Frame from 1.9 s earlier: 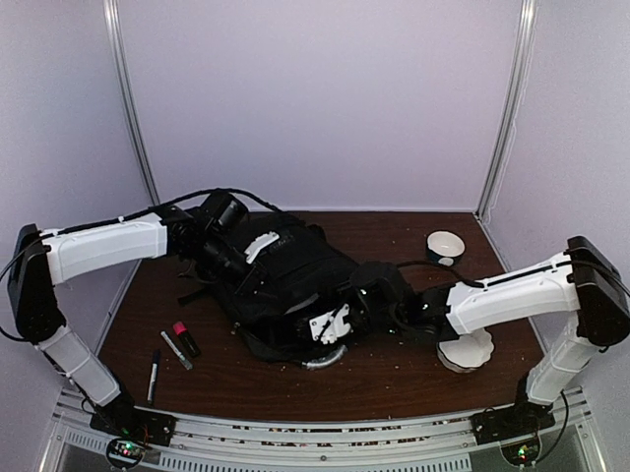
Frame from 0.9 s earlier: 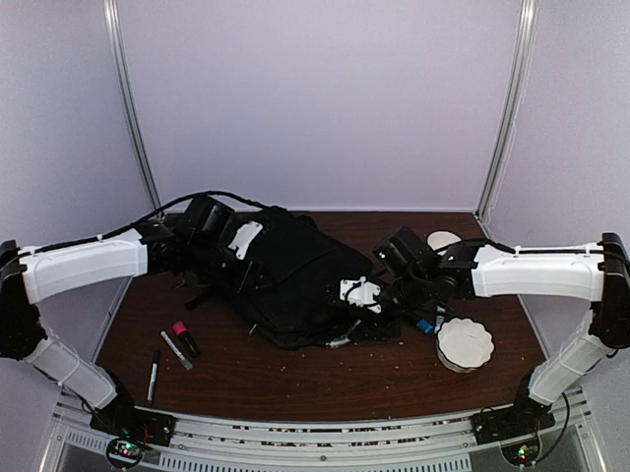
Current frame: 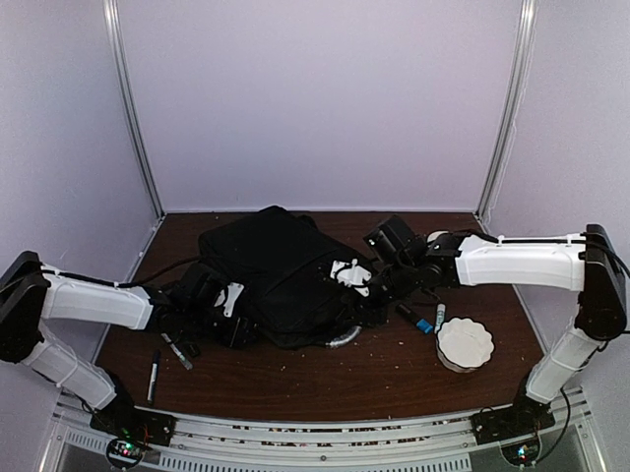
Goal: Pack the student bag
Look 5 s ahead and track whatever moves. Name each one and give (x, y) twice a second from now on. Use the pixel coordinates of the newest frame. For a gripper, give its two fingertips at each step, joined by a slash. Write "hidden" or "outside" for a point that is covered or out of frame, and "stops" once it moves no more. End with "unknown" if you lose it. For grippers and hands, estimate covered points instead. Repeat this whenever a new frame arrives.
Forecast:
robot's left gripper: (246, 333)/(259, 338) (257, 334)/(259, 335) (255, 335)/(255, 335) (248, 342)/(248, 342) (269, 355)/(269, 355) (309, 346)/(309, 346) (314, 335)/(322, 345) (279, 313)/(288, 328) (290, 322)/(297, 339) (302, 326)/(303, 328) (316, 315)/(316, 315)
robot's right gripper: (338, 323)/(342, 303) (319, 289)/(325, 273) (254, 281)/(261, 275) (243, 299)/(249, 295) (246, 299)/(251, 297) (239, 298)/(244, 297) (286, 251)/(294, 251) (347, 304)/(355, 299) (341, 345)/(348, 339) (344, 334)/(350, 328) (347, 330)/(354, 324)

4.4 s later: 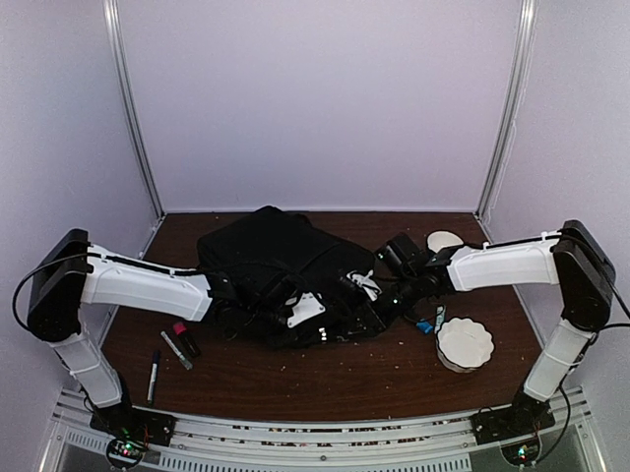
robot's left gripper: (299, 322)/(302, 332) (314, 316)/(314, 316) (321, 314)/(321, 314) (321, 314)/(321, 314) (321, 313)/(321, 313) (320, 316)/(320, 316) (310, 323)/(310, 323) (292, 330)/(292, 330) (265, 335)/(271, 344) (304, 305)/(316, 322) (330, 307)/(338, 318)
robot's right gripper: (343, 336)/(350, 330) (346, 331)/(352, 325) (342, 332)/(351, 326) (337, 327)/(345, 321) (344, 324)/(345, 323) (364, 322)/(365, 322) (380, 307)/(380, 307) (386, 296)/(386, 295) (384, 296)/(384, 296) (383, 300)/(388, 293) (369, 286)/(375, 279)

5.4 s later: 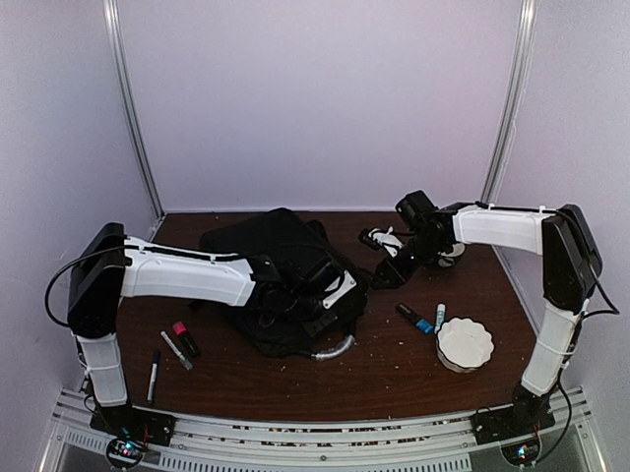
black backpack: (282, 282) (269, 283) stops
robot's left gripper: (329, 315)/(329, 315) (279, 320)/(279, 320) (267, 322)/(267, 322) (265, 323)/(265, 323) (261, 322)/(261, 322) (260, 321)/(260, 321) (268, 322)/(268, 322) (274, 320)/(280, 327) (249, 267)/(273, 288) (238, 254)/(264, 271) (236, 260)/(262, 277)
robot's right gripper: (373, 286)/(381, 279) (356, 297)/(361, 289) (330, 328)/(335, 319) (321, 329)/(323, 326) (330, 319)/(330, 319) (341, 303)/(341, 303) (346, 299)/(347, 298) (354, 287)/(362, 282) (394, 284)/(403, 273) (412, 308)/(421, 294) (415, 326)/(424, 312)

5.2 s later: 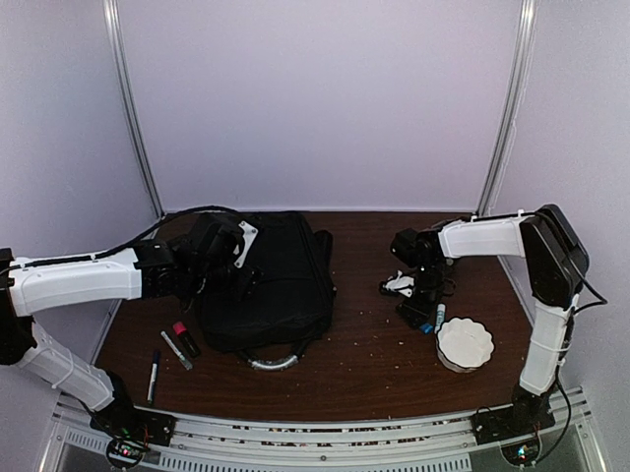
black backpack: (265, 282) (265, 282) (265, 282) (265, 282) (265, 282) (264, 281) (275, 285) (283, 293) stops
black highlighter with blue cap: (414, 318) (413, 318) (410, 311) (400, 288) (399, 290) (389, 282) hidden hidden hidden hidden hidden
robot's left gripper: (235, 260)/(261, 276) (232, 260)/(258, 277) (227, 255)/(252, 273) (253, 255)/(269, 276) (249, 267)/(260, 289) (250, 269)/(250, 269) (262, 260)/(262, 260) (272, 267)/(272, 267) stops
robot's right gripper: (415, 326)/(422, 314) (411, 323)/(418, 313) (411, 321)/(416, 315) (399, 290)/(404, 284) (398, 298)/(403, 291) (392, 287)/(396, 279) (352, 287)/(352, 274) (297, 293)/(294, 281) (290, 294)/(288, 282) (290, 286)/(288, 266) (306, 293)/(308, 267)

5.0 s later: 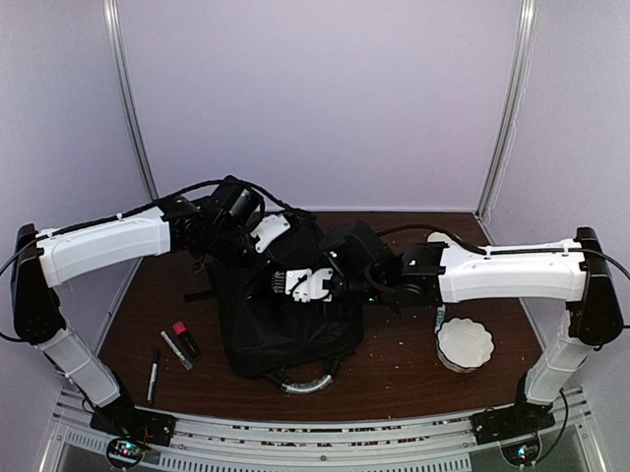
white and green glue stick: (439, 319) (439, 319) (439, 319) (439, 319) (439, 319) (427, 320) (417, 320) (404, 320) (393, 320) stops
robot's right gripper: (311, 298)/(313, 271) (396, 291)/(402, 273) (449, 303)/(455, 294) (468, 312)/(470, 309) (458, 317)/(459, 314) (436, 318)/(438, 314) (425, 316)/(429, 309) (411, 314)/(421, 307) (392, 322)/(403, 314) (383, 321)/(394, 311) (392, 328)/(397, 322)

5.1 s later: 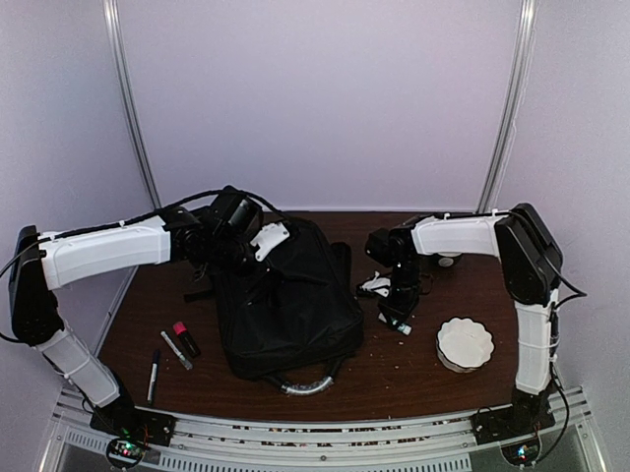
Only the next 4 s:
white and green glue stick: (395, 324) (396, 322) (395, 306) (364, 273) hidden hidden hidden hidden hidden
robot's right gripper: (393, 328)/(397, 322) (395, 328)/(400, 321) (395, 309)/(398, 303) (360, 281)/(361, 274) (318, 298)/(316, 289) (298, 300)/(295, 292) (286, 294)/(284, 287) (277, 286)/(272, 271) (287, 294)/(281, 275)

